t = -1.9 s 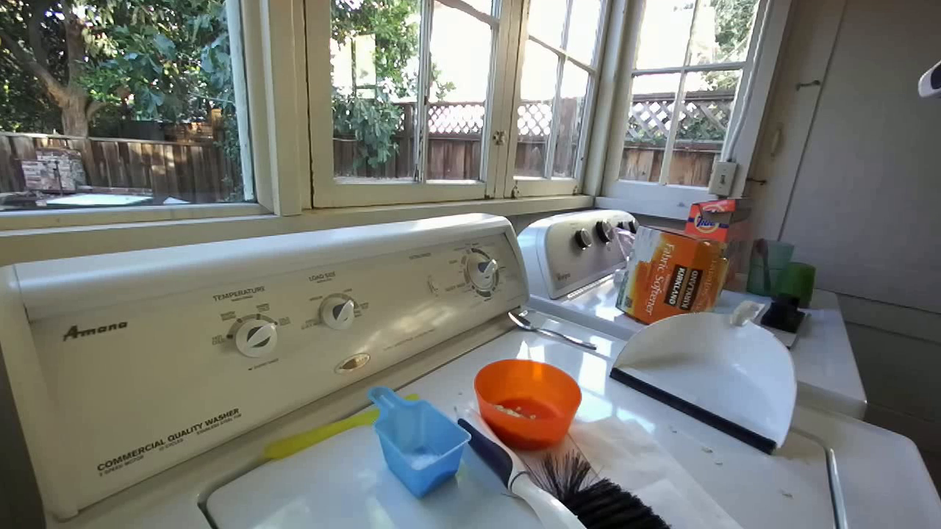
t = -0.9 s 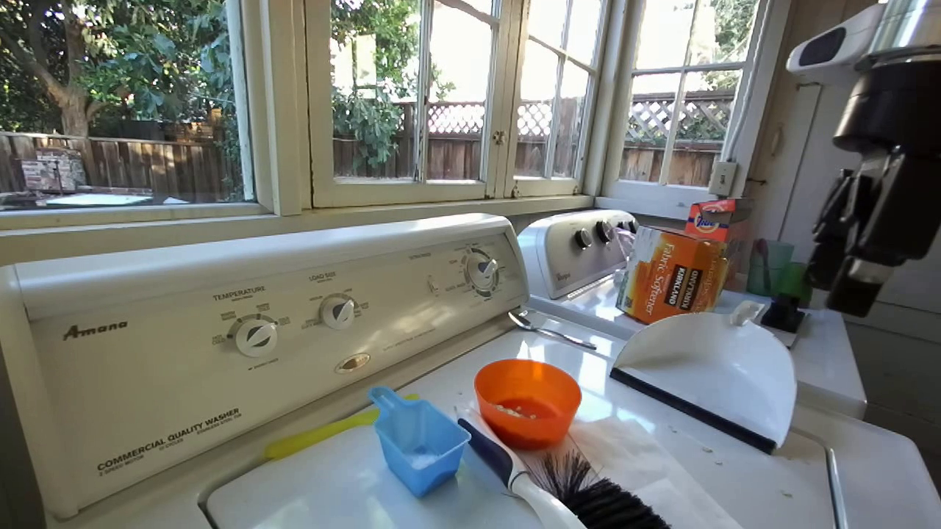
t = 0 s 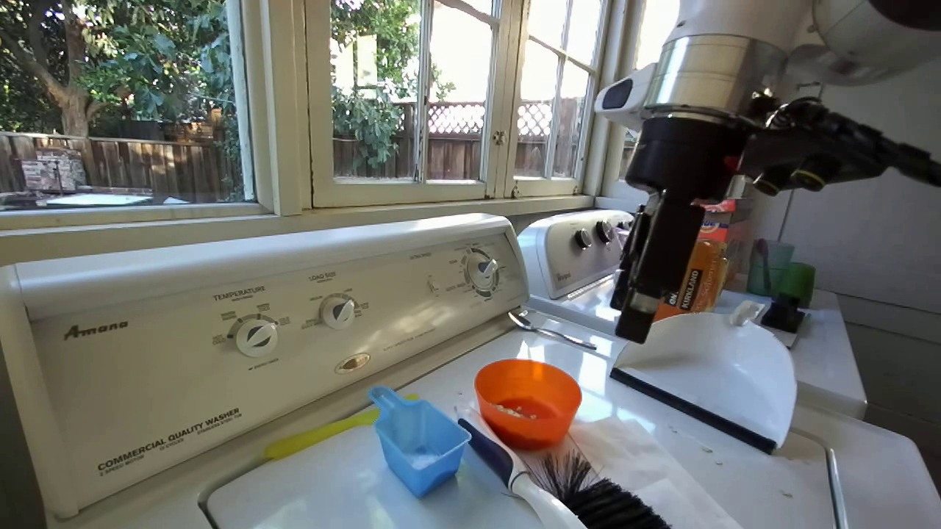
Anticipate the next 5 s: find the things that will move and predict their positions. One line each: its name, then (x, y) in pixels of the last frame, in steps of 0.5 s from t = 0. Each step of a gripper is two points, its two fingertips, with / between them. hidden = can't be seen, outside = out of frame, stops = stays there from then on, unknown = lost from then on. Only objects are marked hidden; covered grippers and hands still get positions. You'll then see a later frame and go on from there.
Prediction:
gripper: (619, 311)/(628, 339) (597, 315)/(603, 340) (576, 301)/(544, 306) (533, 328)/(483, 335) (491, 365)/(435, 385) (460, 366)/(404, 391) (441, 370)/(384, 396) (445, 364)/(391, 390) (452, 366)/(403, 394) (454, 373)/(408, 405) (446, 395)/(414, 421)

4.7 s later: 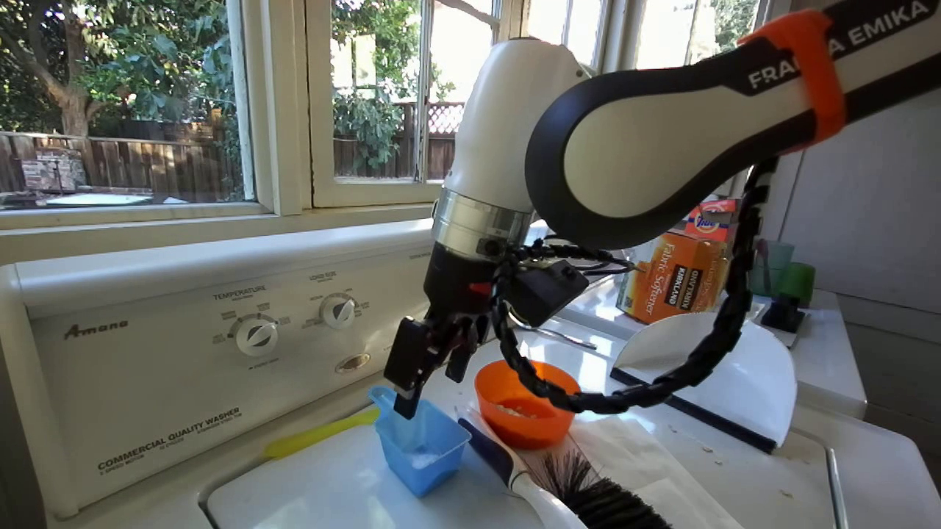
blue plastic scoop: (419, 442) (420, 438) (406, 412) (391, 383) (401, 337) (446, 299) (552, 304) (642, 338) (684, 368) (713, 385) (736, 383)
gripper: (452, 379)/(407, 412) (441, 400)/(417, 420) (426, 399)/(420, 403) (416, 373)/(410, 376) (404, 321)/(398, 322) (459, 285)/(453, 285) (555, 286)/(551, 288) (638, 311)/(635, 314) (675, 341)/(672, 346) (704, 356)/(700, 362) (727, 352)/(725, 359)

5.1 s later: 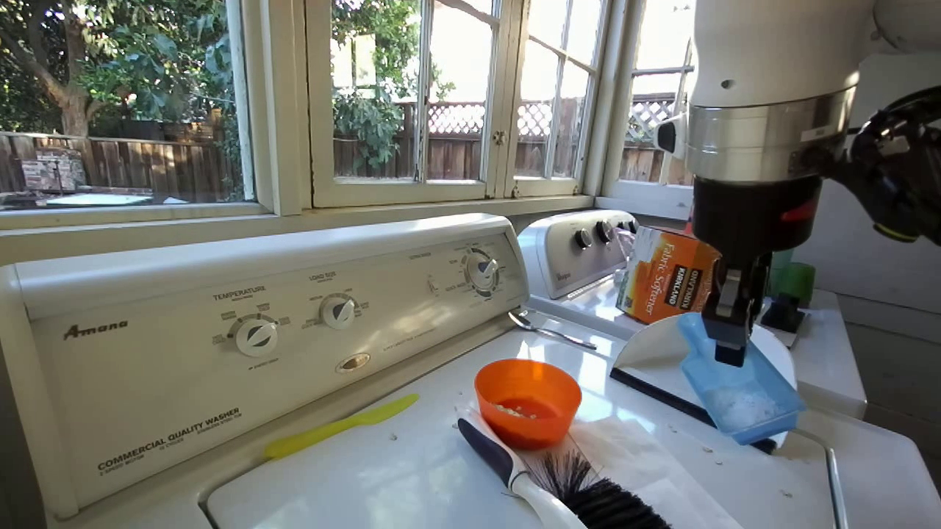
blue plastic scoop: (740, 382) (740, 367) (722, 366) (717, 369) (712, 371) (712, 370) (723, 361) (717, 353) (704, 357) stops
gripper: (729, 350)/(726, 357) (728, 333)/(726, 341) (709, 332)/(707, 341) (703, 333)/(702, 342) (705, 334)/(704, 344) (695, 335)/(693, 344) (711, 318)/(710, 328) (701, 306)/(701, 317) (688, 312)/(687, 322) (689, 306)/(688, 318) (688, 302)/(688, 313)

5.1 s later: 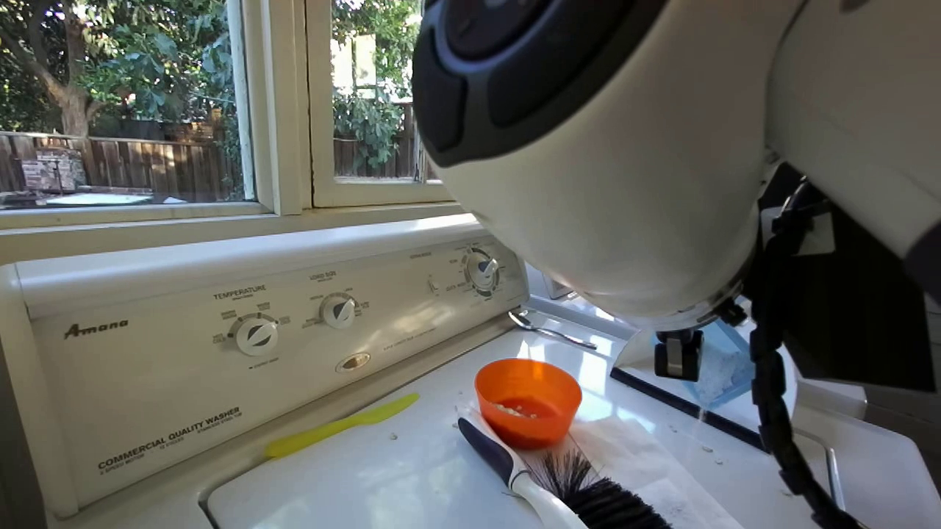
blue plastic scoop: (703, 356) (699, 347) (695, 338) (705, 332) (700, 326) (694, 323) (687, 321) (687, 318) (687, 316) (660, 328) (630, 342)
gripper: (688, 302)/(687, 313) (685, 298)/(685, 309) (685, 288)/(685, 300) (689, 282)/(688, 293) (685, 273)/(685, 285) (679, 270)/(679, 282) (674, 269)/(674, 280) (672, 265)/(672, 276) (672, 264)/(671, 275) (652, 290)/(650, 300) (625, 300)/(622, 310)

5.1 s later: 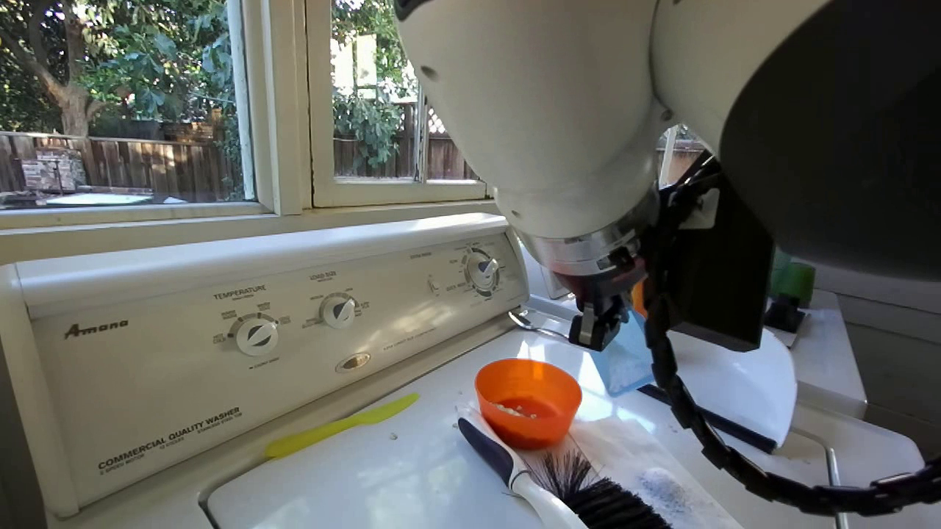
blue plastic scoop: (622, 345) (604, 348) (586, 350) (588, 344) (603, 332) (616, 332) (626, 334) (634, 334) (635, 330) (629, 325) (616, 329)
gripper: (618, 302)/(615, 311) (602, 304)/(598, 313) (590, 314)/(586, 322) (590, 320)/(584, 327) (616, 305)/(610, 311) (635, 308)/(628, 312) (650, 314)/(642, 317) (660, 316)/(652, 318) (662, 316)/(653, 318) (662, 309)/(653, 309) (645, 320)/(636, 319)

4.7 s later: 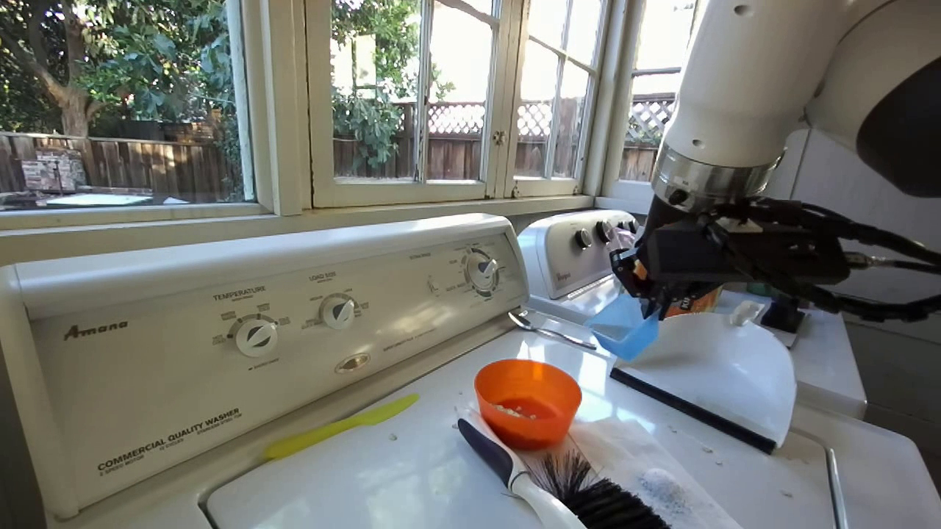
blue plastic scoop: (625, 323) (610, 333) (601, 340) (594, 344) (591, 348) (591, 353) (594, 360) stops
gripper: (655, 313)/(646, 312) (639, 327)/(630, 325) (629, 341)/(621, 337) (622, 349)/(614, 345) (616, 354)/(609, 350) (615, 358)/(608, 353) (619, 364)/(603, 353) (631, 355)/(585, 324) (631, 332)/(576, 293) (637, 325)/(575, 292) (649, 352)/(581, 331)

